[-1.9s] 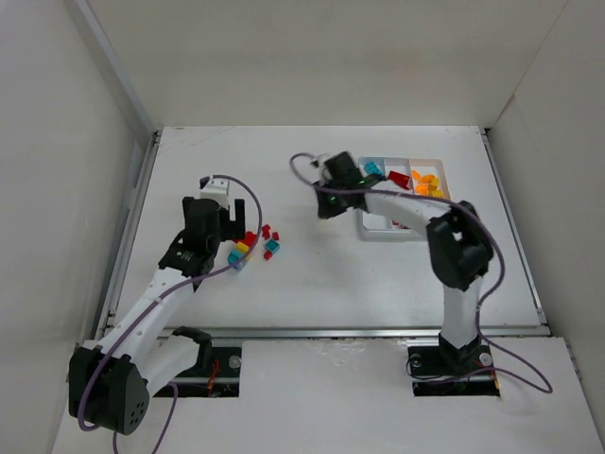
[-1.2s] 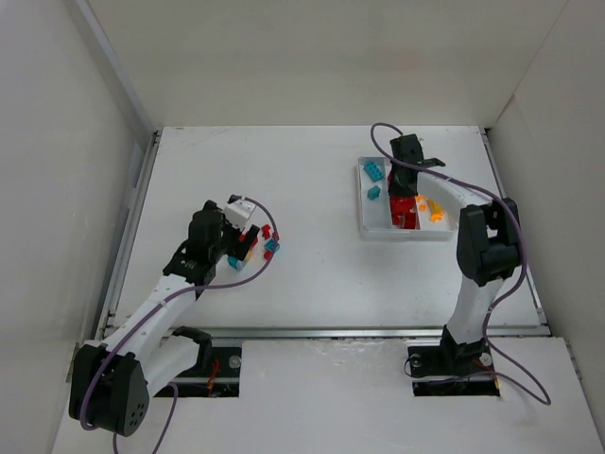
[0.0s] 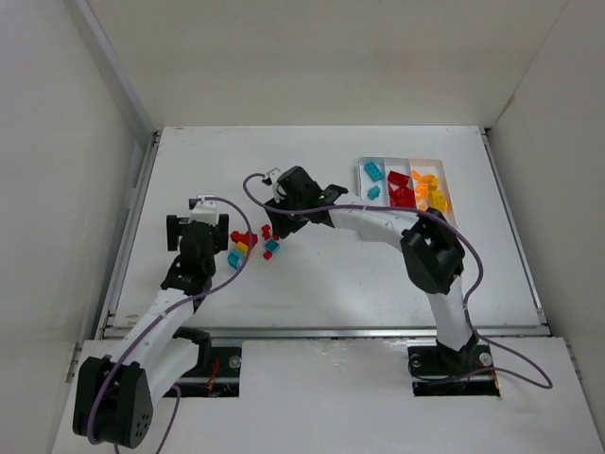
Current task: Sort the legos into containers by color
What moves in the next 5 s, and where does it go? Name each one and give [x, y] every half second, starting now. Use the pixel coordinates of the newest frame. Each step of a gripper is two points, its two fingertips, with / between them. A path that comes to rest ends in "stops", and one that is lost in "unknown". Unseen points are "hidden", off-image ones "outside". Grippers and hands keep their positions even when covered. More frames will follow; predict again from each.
small red lego: [267, 235] [267, 235] [267, 235] [286, 213] hidden hidden [401, 191] hidden [401, 191] stops
robot's right gripper: [276, 232]/[287, 223] [266, 230]/[276, 224] [261, 236]/[267, 232] [267, 227]/[267, 227] [399, 168]/[399, 168] [406, 188]/[413, 189] [364, 177]/[388, 173] [264, 225]/[280, 213] [257, 235]/[272, 224] [261, 231]/[265, 227] [296, 198]/[302, 196]

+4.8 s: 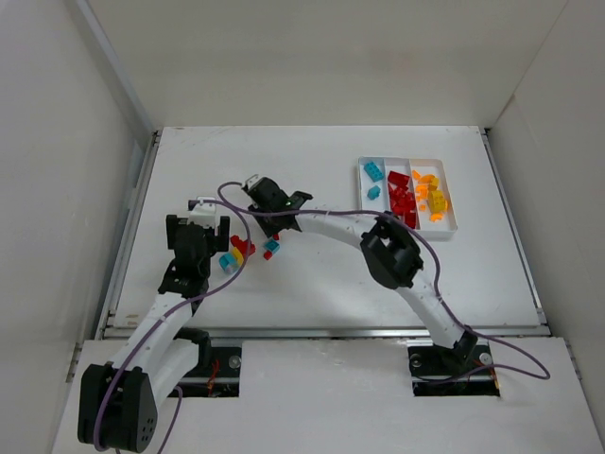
robot's right gripper: [268, 228]/[273, 224] [390, 157]/[397, 158] [394, 185]/[407, 187] [346, 185]/[366, 180] [284, 228]/[295, 220] [277, 244]/[288, 233] [272, 241]/[278, 235] [292, 230]/[296, 227] [393, 188]/[399, 189] [392, 192]/[409, 196] [310, 214]/[327, 202]

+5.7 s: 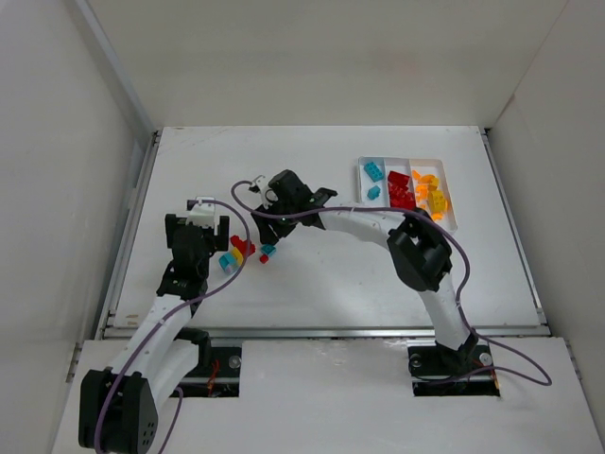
square teal lego: [268, 250] [268, 249] [281, 244] [347, 199] [373, 200] hidden [373, 206] stops
robot's left gripper: [181, 225]/[216, 226] [181, 224]/[216, 226] [180, 224]/[216, 225] [180, 224]/[216, 225] [182, 223]/[217, 225] [182, 223]/[218, 225] [168, 225]/[205, 222] [160, 227]/[196, 221] [153, 228]/[190, 221] [155, 228]/[191, 221] [190, 217]/[225, 227]
robot's right gripper: [261, 242]/[273, 231] [262, 250]/[274, 239] [265, 249]/[269, 245] [351, 187]/[357, 187] [372, 194]/[388, 195] [322, 214]/[343, 203] [251, 267]/[267, 249] [250, 264]/[262, 253] [254, 266]/[265, 256] [264, 259]/[269, 255] [344, 181]/[349, 181]

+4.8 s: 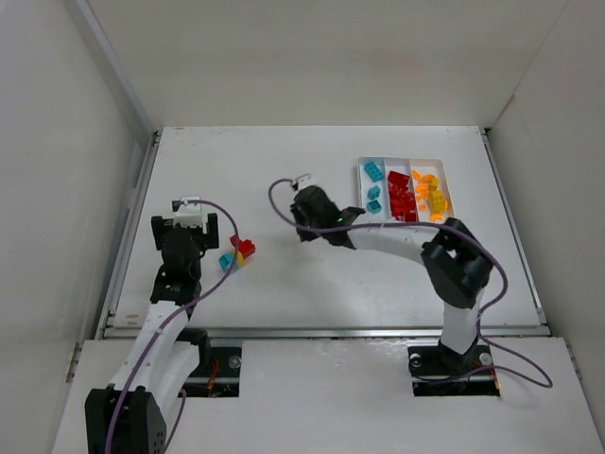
medium red lego: [249, 246] [249, 246] hidden hidden [249, 246] hidden hidden [283, 213] [293, 213] [294, 213] [310, 200]
long red lego: [241, 246] [241, 246] hidden hidden hidden hidden hidden [277, 219] [286, 219] stops
yellow lego: [236, 255] hidden hidden hidden hidden hidden [242, 251] [272, 233] [281, 233] stops
rounded teal lego with picture: [228, 263] [228, 263] hidden hidden [226, 260] [226, 260] [233, 255] [263, 238] [271, 239] stops
robot's left gripper: [169, 225]/[205, 223] [225, 226]/[247, 252] [236, 239]/[248, 270] [237, 234]/[251, 265] [237, 227]/[249, 258] [238, 237]/[242, 249] [245, 238]/[248, 248] [277, 214]/[279, 226] [285, 213]/[287, 225] stops
robot's right gripper: [299, 229]/[305, 227] [399, 177]/[405, 178] [395, 191]/[410, 195] [394, 188]/[412, 192] [391, 177]/[410, 180] [390, 177]/[409, 179] [374, 180]/[392, 178] [307, 225]/[309, 204] [292, 230]/[291, 209] [287, 224]/[286, 210] [314, 199]/[317, 186]

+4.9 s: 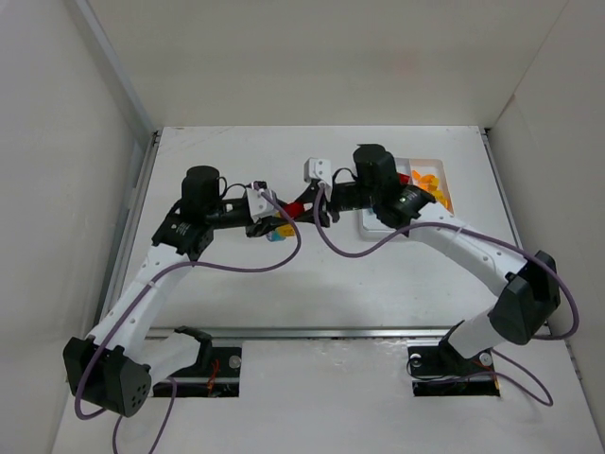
medium red lego: [297, 207] [380, 162] hidden hidden hidden [397, 188] stops
long red lego: [289, 213] [282, 222] [279, 219] [286, 219] [293, 223] [295, 224] [295, 223] [292, 220] [297, 228] [301, 227] [301, 233]
yellow lego: [285, 228] [276, 236] [275, 233] [280, 233] [283, 238] [285, 239] [285, 237] [283, 230] [287, 233] [293, 235] [295, 241]
rounded teal lego with picture: [275, 234] [268, 244] [267, 240] [271, 241] [275, 243] [275, 244] [275, 243] [274, 238] [279, 237] [285, 230] [285, 234]
robot's left gripper: [287, 208]/[289, 219] [279, 217]/[282, 227] [277, 213]/[281, 223] [281, 212]/[284, 223] [288, 218]/[290, 229] [289, 219]/[290, 230] [289, 217]/[290, 229] [281, 209]/[285, 250] [277, 208]/[280, 247] [289, 213]/[285, 252] [296, 224]/[292, 246]
robot's right gripper: [296, 215]/[297, 201] [373, 168]/[383, 162] [391, 191]/[409, 190] [367, 196]/[387, 178] [303, 232]/[303, 199] [291, 235]/[288, 210] [292, 232]/[291, 219] [292, 229]/[291, 217] [297, 230]/[294, 218] [305, 226]/[301, 215] [302, 229]/[297, 218]

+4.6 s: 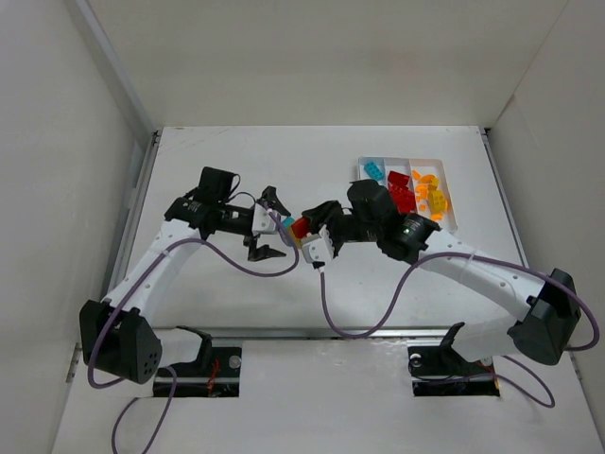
long red lego: [302, 227] [301, 235] [299, 233] [318, 209] [355, 178] [373, 178] [390, 177] hidden [397, 177] hidden hidden
yellow lego: [295, 236] [295, 242] [292, 241] [291, 234] [291, 226] [289, 221] [288, 216] [295, 218] [299, 220] [311, 207] [323, 192]
robot's left gripper: [292, 216]/[287, 255] [295, 231]/[292, 244] [292, 233]/[290, 247] [287, 229]/[288, 239] [281, 221]/[285, 230] [278, 216]/[283, 225] [278, 215]/[283, 225] [284, 218]/[288, 228] [289, 218]/[292, 229] [288, 219]/[290, 230] [284, 215]/[288, 225]
robot's right gripper: [305, 226]/[301, 215] [302, 231]/[297, 221] [301, 233]/[295, 222] [307, 228]/[303, 217] [376, 172]/[384, 166] [387, 166]/[396, 167] [382, 179]/[407, 180] [333, 197]/[346, 165] [301, 240]/[296, 211] [293, 227]/[290, 215] [328, 194]/[329, 185]

